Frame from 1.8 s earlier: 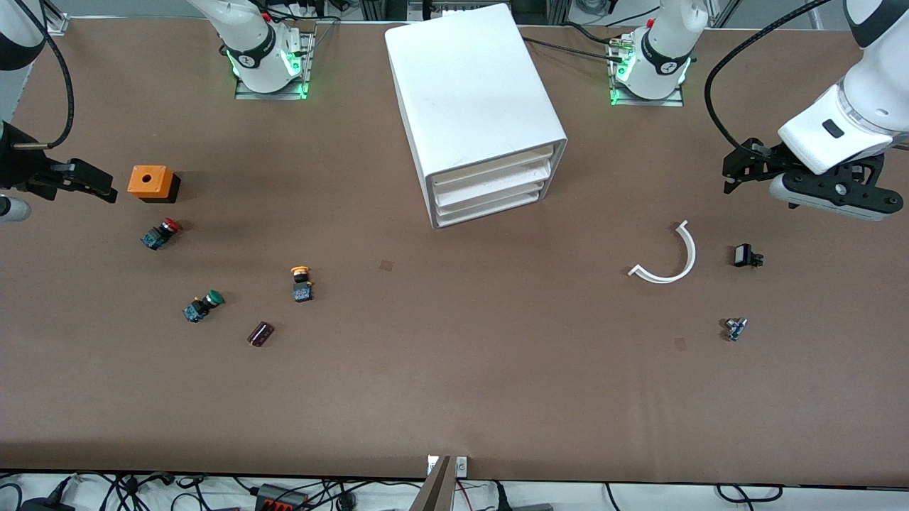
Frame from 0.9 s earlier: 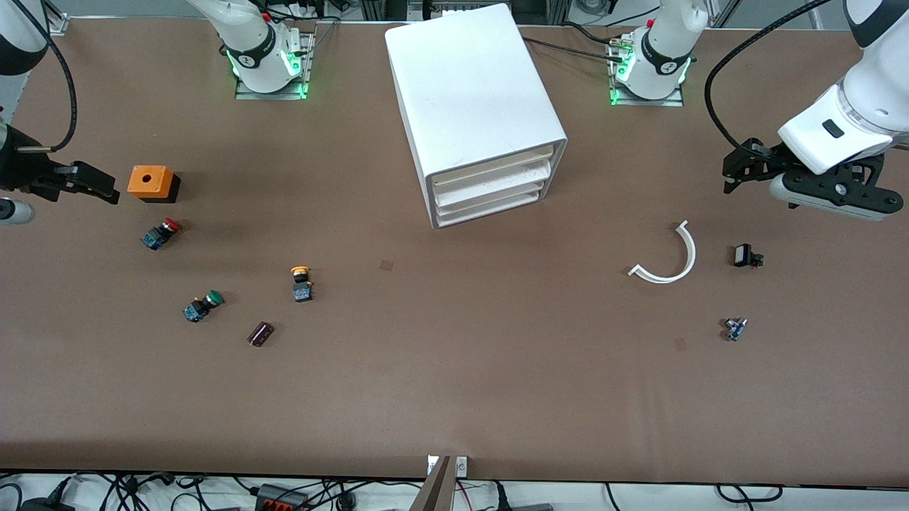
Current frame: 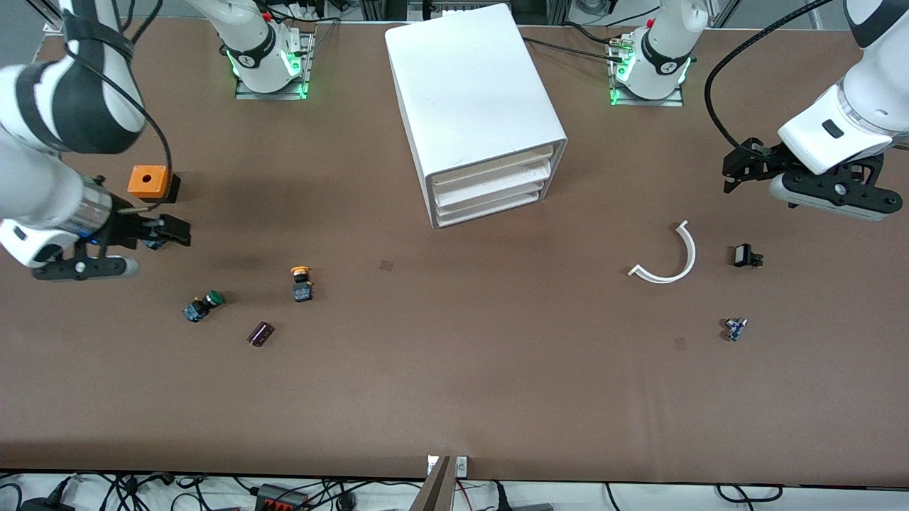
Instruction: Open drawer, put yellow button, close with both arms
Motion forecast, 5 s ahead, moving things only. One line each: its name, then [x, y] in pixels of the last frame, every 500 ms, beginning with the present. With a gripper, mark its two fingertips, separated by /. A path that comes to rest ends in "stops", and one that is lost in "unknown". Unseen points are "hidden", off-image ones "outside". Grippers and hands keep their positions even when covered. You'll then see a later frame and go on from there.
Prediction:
white plastic drawer: [491, 168] [491, 168] [491, 168] [491, 168] [491, 168] [491, 168] [494, 172] [498, 184] stops
robot's left gripper: [727, 189]/[786, 203] [689, 159]/[739, 176] [605, 162]/[637, 182] [559, 171]/[569, 195] [533, 162]/[532, 180] [517, 150]/[517, 161] [519, 160]/[519, 163] [528, 193]/[527, 196] [548, 201]/[547, 218] [588, 202]/[599, 216] [620, 229]/[654, 238]
robot's right gripper: [135, 243]/[184, 241] [197, 275]/[242, 269] [235, 286]/[276, 280] [271, 293]/[308, 285] [280, 291]/[316, 282] [292, 288]/[309, 284] [286, 307]/[303, 302] [273, 304]/[293, 299] [339, 279]/[361, 272] [421, 235]/[441, 224] [467, 212]/[487, 203]

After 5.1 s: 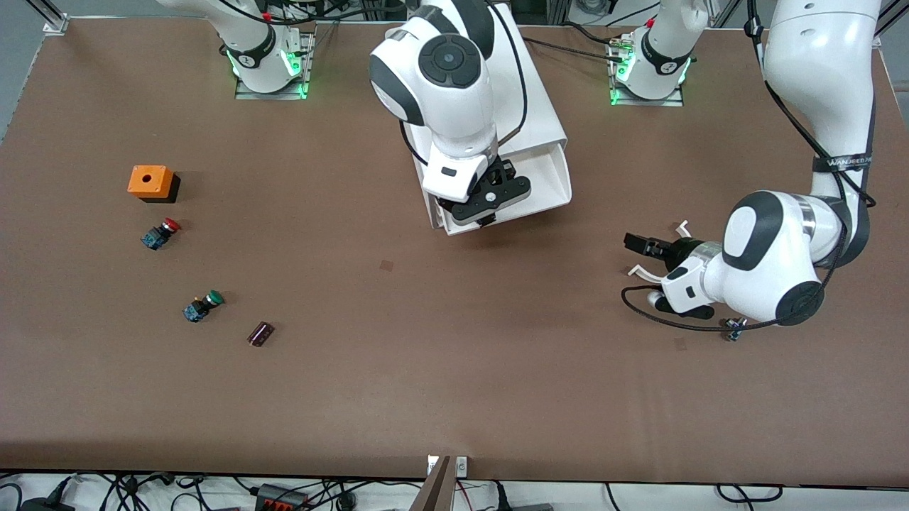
white plastic drawer: [500, 189] [500, 189] [500, 189] [500, 189] [500, 189] [500, 189] [500, 189] [500, 189] [496, 179] [492, 171] [491, 168]
robot's left gripper: [627, 238]/[662, 246] [635, 249]/[672, 254] [652, 256]/[693, 255] [649, 266]/[690, 264] [647, 270]/[687, 268] [600, 266]/[639, 253] [538, 255]/[576, 239] [520, 236]/[557, 221] [506, 206]/[545, 194] [495, 188]/[534, 176] [491, 182]/[530, 171]
robot's right gripper: [469, 214]/[489, 205] [487, 206]/[506, 198] [494, 198]/[514, 192] [484, 191]/[506, 184] [488, 195]/[534, 185] [396, 249]/[448, 250] [218, 311]/[271, 311] [134, 314]/[186, 317] [92, 300]/[145, 307] [25, 249]/[80, 255] [15, 226]/[74, 231]

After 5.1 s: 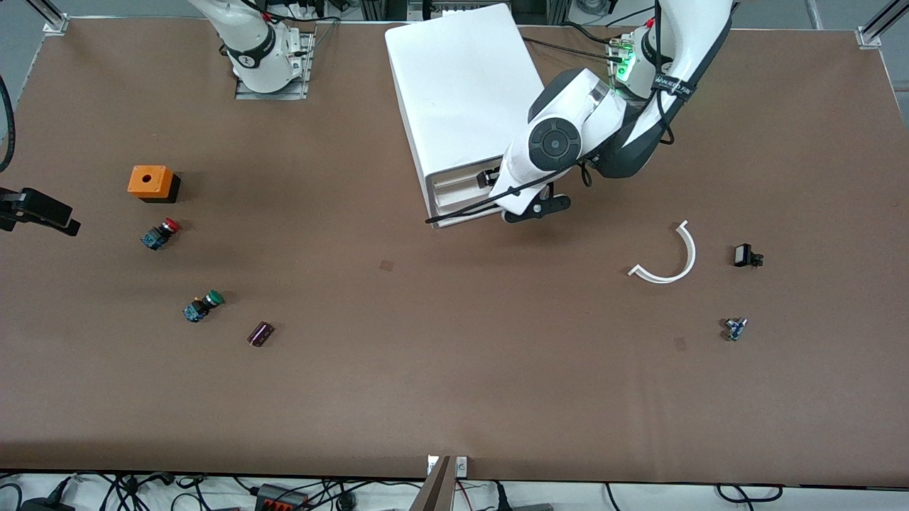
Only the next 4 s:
robot's left gripper: [490, 181]/[529, 170] [505, 194]/[544, 184] [551, 229]/[596, 226] [616, 232]/[668, 236] [708, 207]/[765, 217] [733, 174]/[793, 182] stops
robot's right gripper: [16, 225]/[75, 230] [35, 206]/[92, 210] [53, 184]/[108, 187] [53, 182]/[108, 185] [60, 183]/[115, 185] stops

